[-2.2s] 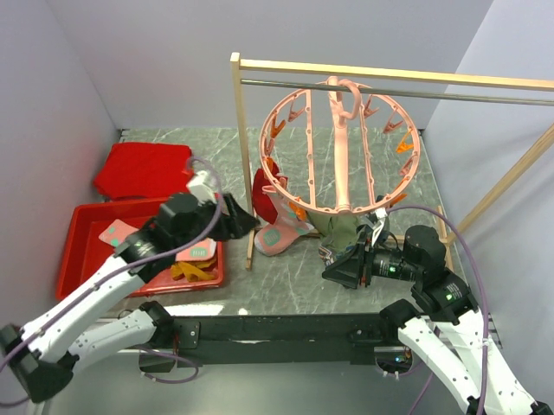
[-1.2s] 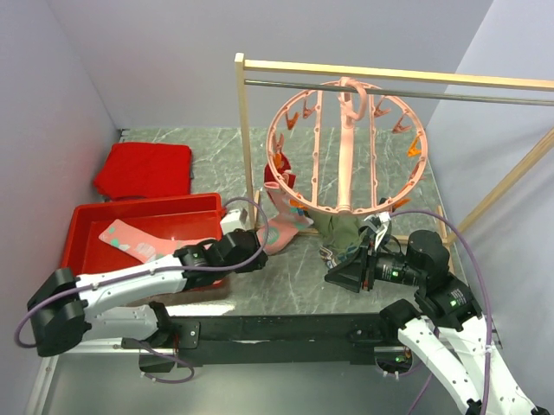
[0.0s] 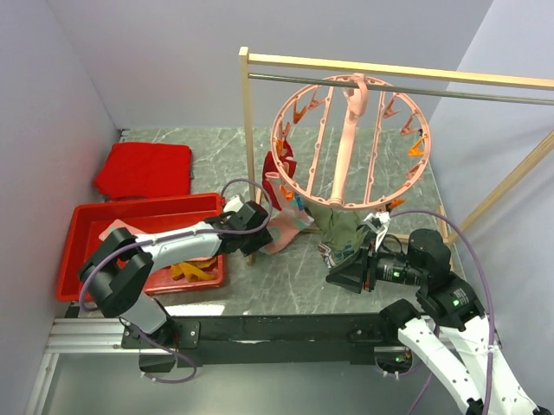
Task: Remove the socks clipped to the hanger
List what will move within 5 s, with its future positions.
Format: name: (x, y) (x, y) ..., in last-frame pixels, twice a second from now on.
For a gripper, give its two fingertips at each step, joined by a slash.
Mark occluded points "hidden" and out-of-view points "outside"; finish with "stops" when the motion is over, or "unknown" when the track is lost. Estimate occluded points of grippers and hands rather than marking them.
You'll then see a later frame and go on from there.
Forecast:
pink patterned sock: (285, 219) (284, 219) (289, 224) (296, 233) (299, 239) (308, 238) (315, 244) (319, 257) (328, 259) (335, 261) (334, 260)
red sock: (274, 184) (271, 183) (267, 188) (267, 187) (266, 183) (267, 183) (267, 187) (266, 192) stops
red sock with white print: (283, 163) (280, 162) (277, 164) (277, 165) (275, 165) (275, 165) (274, 166) (272, 172) (275, 173) (275, 175) (272, 179)
round pink clip hanger: (351, 142) (348, 142) (343, 144) (342, 143) (342, 143) stops
robot's left gripper: (259, 247)/(271, 239) (261, 248)/(261, 248) (283, 250)/(283, 250) (300, 268)/(300, 268) (324, 282)/(324, 282) (323, 281)/(323, 281) (294, 267)/(311, 281) (241, 211)/(267, 210) (265, 195)/(287, 195) (280, 203)/(296, 205) (285, 217)/(295, 218)
robot's right gripper: (327, 278)/(330, 272) (328, 277)/(331, 272) (325, 282)/(334, 269) (322, 283)/(331, 269) (321, 285)/(327, 272) (324, 284)/(325, 275) (326, 284)/(326, 284) (334, 304)/(334, 304) (344, 307)/(344, 307) (350, 306)/(350, 306) (350, 305)/(350, 305)

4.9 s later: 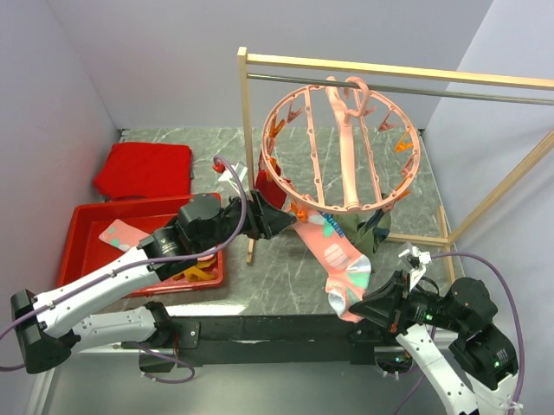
pink patterned sock: (335, 262) (330, 256) (326, 251) (339, 291) (322, 276) (321, 284) (318, 282) (319, 271) (321, 269) (321, 271) (320, 276)
red sock: (270, 192) (273, 197) (275, 202) (296, 248) (285, 221) (290, 237) (292, 231) (294, 240) (291, 225) (298, 234) (289, 223)
red sock with white print: (273, 177) (272, 184) (271, 191) (278, 234) (265, 208) (271, 212) (271, 210) (266, 221) (275, 215) (275, 218) hidden
round pink clip hanger: (341, 147) (343, 149) (345, 152) (333, 155) (338, 157) (328, 157) (331, 155) (330, 153) (333, 153) (336, 152) (336, 148)
robot's left gripper: (283, 216)/(295, 218) (292, 215)/(292, 215) (310, 224)/(310, 224) (328, 253)/(328, 253) (325, 258)/(325, 258) (328, 261)/(328, 261) (326, 262)/(327, 262) (322, 258)/(328, 264) (314, 228)/(332, 237) (324, 222)/(340, 227) (331, 221)/(332, 221)
robot's right gripper: (350, 305)/(350, 305) (350, 306)/(351, 305) (347, 295)/(356, 279) (341, 284)/(350, 262) (337, 283)/(346, 260) (329, 278)/(335, 260) (327, 272)/(337, 252) (327, 262)/(327, 262) (328, 263)/(328, 263) (328, 263)/(328, 263) (328, 270)/(328, 270)

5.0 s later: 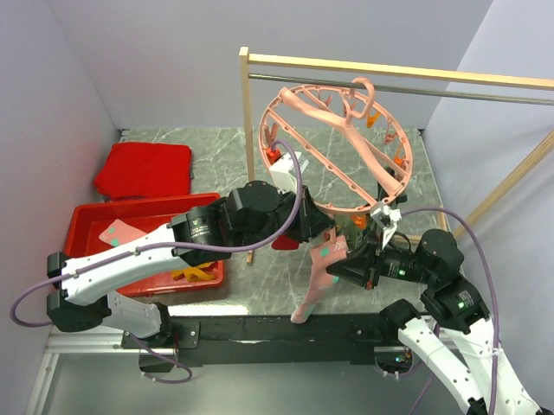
pink patterned sock: (320, 275) (321, 285) (319, 283) (312, 275) (256, 230) (185, 192) (182, 246) (177, 241) stops
red sock: (289, 222) (286, 223) (277, 210) (283, 209) (277, 208) (280, 212) (277, 211) (286, 215) (273, 212) (281, 215) (289, 220)
robot's left gripper: (331, 221)/(332, 221) (316, 220)/(341, 227) (313, 242)/(331, 253) (319, 254)/(319, 254) (246, 198)/(246, 198) (164, 163)/(164, 163) (167, 213)/(175, 210) (164, 219)/(190, 203) (234, 205)/(246, 202) (260, 209)/(276, 217) (290, 223)/(292, 225)

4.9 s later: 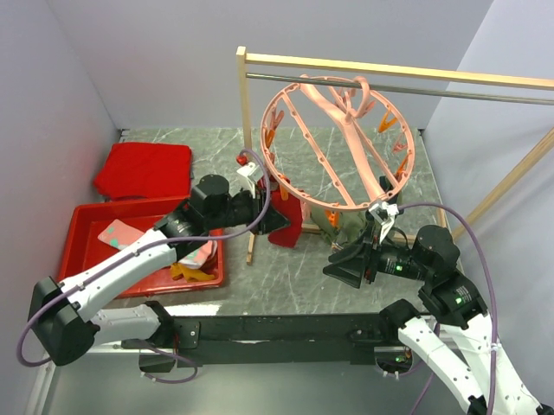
red sock: (287, 218) (297, 237) (313, 248) (317, 252) (317, 253) (317, 254) (320, 273) (323, 280) (322, 277) (321, 275) (311, 270)
red sock with white print: (268, 195) (266, 201) (263, 207) (268, 212) (274, 209) (271, 222) (273, 214) (272, 214) (272, 199) (272, 187) (269, 190)
round pink clip hanger: (338, 143) (332, 145) (326, 150) (333, 150) (334, 150) (334, 150) (335, 147) (327, 149) (334, 143) (340, 138) (333, 139)
robot's left gripper: (287, 220)/(290, 222) (302, 243)/(302, 244) (321, 252)/(321, 253) (319, 254)/(325, 263) (282, 213)/(302, 221) (294, 208)/(311, 214) (305, 205)/(306, 205) (289, 206)/(313, 215) (289, 230)/(308, 242) (310, 262)/(320, 272) (308, 264)/(308, 264)
robot's right gripper: (324, 270)/(329, 258) (322, 270)/(330, 254) (323, 274)/(330, 255) (326, 267)/(326, 267) (326, 269)/(326, 269) (326, 270)/(326, 270) (326, 273)/(326, 273) (327, 277)/(327, 277) (324, 273)/(324, 273) (322, 270)/(322, 270) (321, 268)/(321, 266)

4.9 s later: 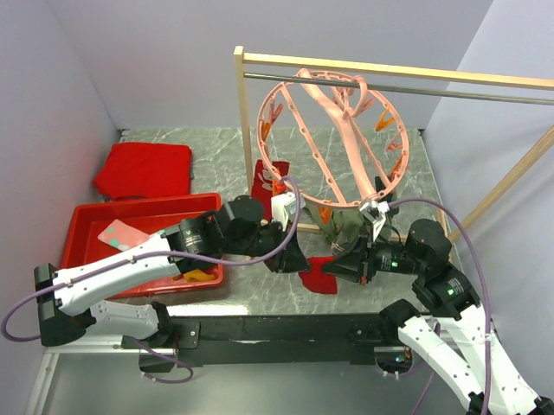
red sock: (319, 274) (262, 240) (174, 230) (167, 241) stops
red sock with white print: (269, 189) (269, 191) (268, 190) (268, 190) (268, 190) (268, 190) (268, 190) (269, 187) (269, 187) (276, 204) (288, 213)
robot's left gripper: (309, 266)/(310, 267) (257, 233)/(257, 233) (171, 217)/(172, 217) (160, 219)/(186, 202) (224, 216)/(245, 209) (245, 227)/(266, 220) (251, 225)/(280, 226) (252, 221)/(282, 222) (256, 210)/(262, 210) (271, 224)/(271, 224) (296, 253)/(297, 253)

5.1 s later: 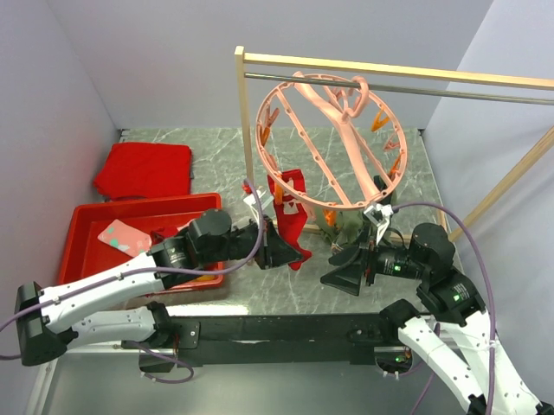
red sock with white print: (291, 215) (297, 218) (298, 214) (300, 214) (304, 222) (317, 233) (323, 232) (327, 229) (326, 229) (326, 233) (329, 257)
round pink clip hanger: (331, 141) (324, 141) (325, 138) (329, 140) (326, 142) (335, 156) (336, 157) (339, 155) (343, 154) (345, 153) (341, 156)
robot's left gripper: (302, 255)/(302, 255) (312, 257)/(312, 257) (318, 255)/(318, 255) (299, 246)/(310, 255) (264, 220)/(283, 228) (256, 212)/(275, 217) (272, 206)/(292, 214) (267, 186)/(283, 187) (286, 190)/(299, 193) (296, 189)/(297, 189) (282, 195)/(297, 199)
robot's right gripper: (321, 278)/(329, 261) (316, 268)/(321, 253) (311, 264)/(313, 258) (312, 261)/(312, 261) (318, 272)/(318, 272) (338, 279)/(338, 279) (347, 277)/(347, 277) (346, 277)/(346, 277) (344, 277)/(344, 277) (343, 277)/(343, 277) (339, 281)/(339, 281)

